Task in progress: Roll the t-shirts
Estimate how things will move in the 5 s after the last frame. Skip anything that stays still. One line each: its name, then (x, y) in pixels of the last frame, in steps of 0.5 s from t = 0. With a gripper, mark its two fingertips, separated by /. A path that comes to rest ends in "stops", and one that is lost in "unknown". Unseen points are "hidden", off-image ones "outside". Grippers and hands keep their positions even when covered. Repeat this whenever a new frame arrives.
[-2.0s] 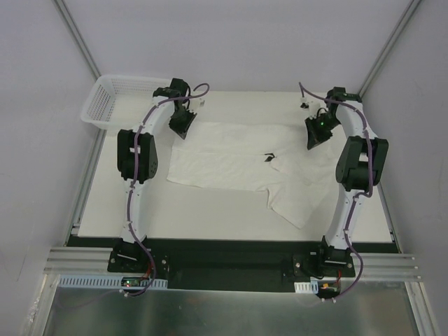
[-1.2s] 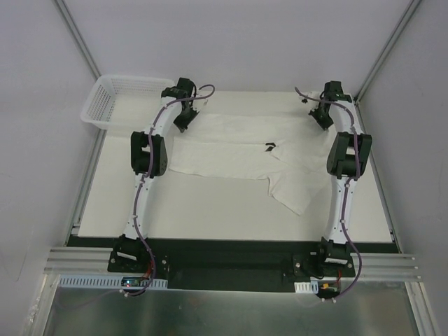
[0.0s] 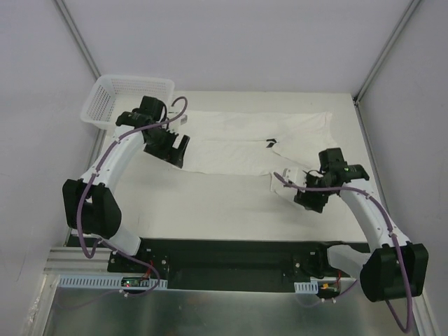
white t-shirt: (262, 148) (262, 148) (262, 148) (262, 148) (263, 151) (264, 153) (263, 158) (262, 162) (260, 156) (258, 150) (257, 148)
robot's left gripper: (162, 156)/(182, 165) (141, 166)/(161, 168) (137, 167)/(158, 168) (146, 170)/(164, 169) (164, 167)/(178, 168) (170, 170)/(179, 170) (176, 175)/(177, 175) (174, 180)/(175, 180) (175, 165)/(176, 165) (174, 154)/(175, 154) (172, 147)/(173, 147)
robot's right gripper: (306, 208)/(309, 193) (305, 211)/(304, 199) (303, 212)/(301, 202) (304, 204)/(304, 204) (308, 206)/(308, 206) (309, 210)/(310, 210) (316, 207)/(316, 207) (322, 204)/(322, 204) (330, 173)/(330, 173) (334, 147)/(334, 147) (327, 133)/(327, 133)

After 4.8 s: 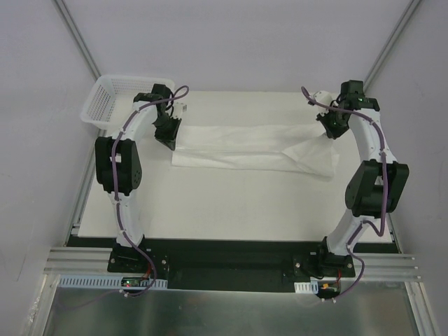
white t-shirt: (258, 148) (257, 147) (256, 146) (255, 146) (255, 146) (255, 146) (256, 152) (258, 165) stops
robot's left gripper: (173, 149)/(174, 149) (173, 146)/(174, 146) (174, 142)/(175, 142) (164, 136)/(177, 140) (167, 149)/(178, 152) (168, 158)/(177, 160) (170, 166)/(171, 166) (161, 184)/(167, 186) (163, 156)/(174, 160) (171, 153)/(178, 157) (173, 159)/(178, 162)
robot's right gripper: (330, 136)/(330, 136) (327, 131)/(327, 131) (325, 130)/(325, 130) (329, 129)/(336, 124) (335, 163)/(343, 161) (330, 168)/(335, 166) (333, 172)/(334, 172) (336, 187)/(341, 185) (320, 151)/(327, 148) (296, 156)/(303, 153) (296, 158)/(302, 156)

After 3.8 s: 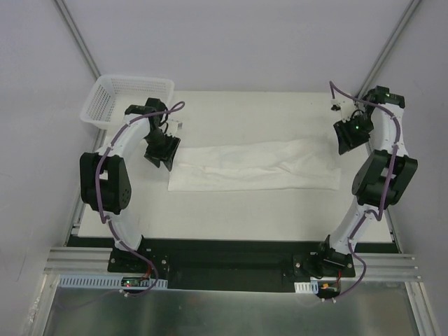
robot's left gripper: (160, 167)/(170, 170) (170, 151)/(178, 154) (172, 158)/(179, 161) (175, 161)/(180, 163) (178, 162)/(178, 163) (177, 158)/(177, 158) (176, 157)/(176, 157) (176, 159)/(176, 160) (175, 160)/(176, 160) (173, 159)/(174, 159) (170, 162)/(171, 162)
robot's right gripper: (340, 154)/(346, 151) (298, 156)/(305, 153) (296, 156)/(302, 154) (295, 159)/(302, 157) (294, 161)/(300, 158) (292, 167)/(299, 165) (289, 172)/(296, 170) (289, 171)/(293, 169) (291, 160)/(291, 160) (286, 150)/(286, 150) (280, 149)/(282, 148)

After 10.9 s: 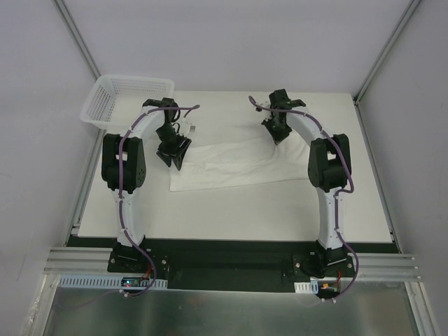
white t-shirt: (251, 163) (249, 163) (247, 163) (245, 163) (243, 163) (241, 163) (240, 163) (238, 163) (236, 163) (234, 163) (232, 163)
robot's left gripper: (171, 166)/(180, 169) (171, 166)/(180, 169) (170, 162)/(179, 166) (175, 180)/(181, 186) (169, 190)/(175, 196) (178, 198)/(183, 207) (189, 186)/(191, 189) (191, 193)/(193, 197) (214, 217)/(217, 221) (222, 201)/(224, 205) (226, 211)/(226, 212)
robot's right gripper: (276, 143)/(277, 143) (272, 140)/(274, 139) (275, 140)/(280, 137) (316, 148)/(321, 146) (309, 151)/(313, 149) (288, 124)/(295, 119) (302, 116)/(308, 111) (301, 137)/(301, 137) (272, 115)/(272, 115) (279, 101)/(281, 100) (264, 124)/(264, 124)

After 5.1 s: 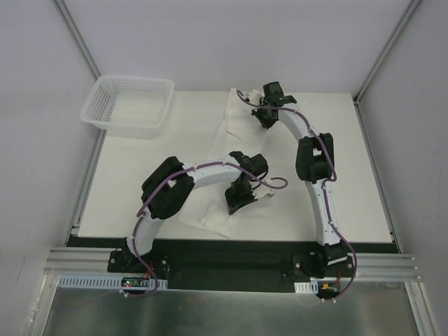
robot's left gripper: (232, 213)/(232, 214) (256, 208)/(257, 209) (255, 174)/(263, 189) (236, 160)/(237, 161) (235, 219)/(235, 219) (237, 223)/(238, 223) (222, 220)/(232, 218) (194, 220)/(207, 217) (199, 229)/(207, 226) stops
robot's right gripper: (264, 126)/(264, 126) (256, 112)/(256, 112) (264, 89)/(277, 81) (268, 149)/(279, 147) (256, 205)/(259, 206) (256, 212)/(259, 212) (260, 217)/(264, 218) (255, 225)/(264, 227) (249, 228)/(256, 231) (247, 231)/(248, 232) (252, 229)/(253, 229)

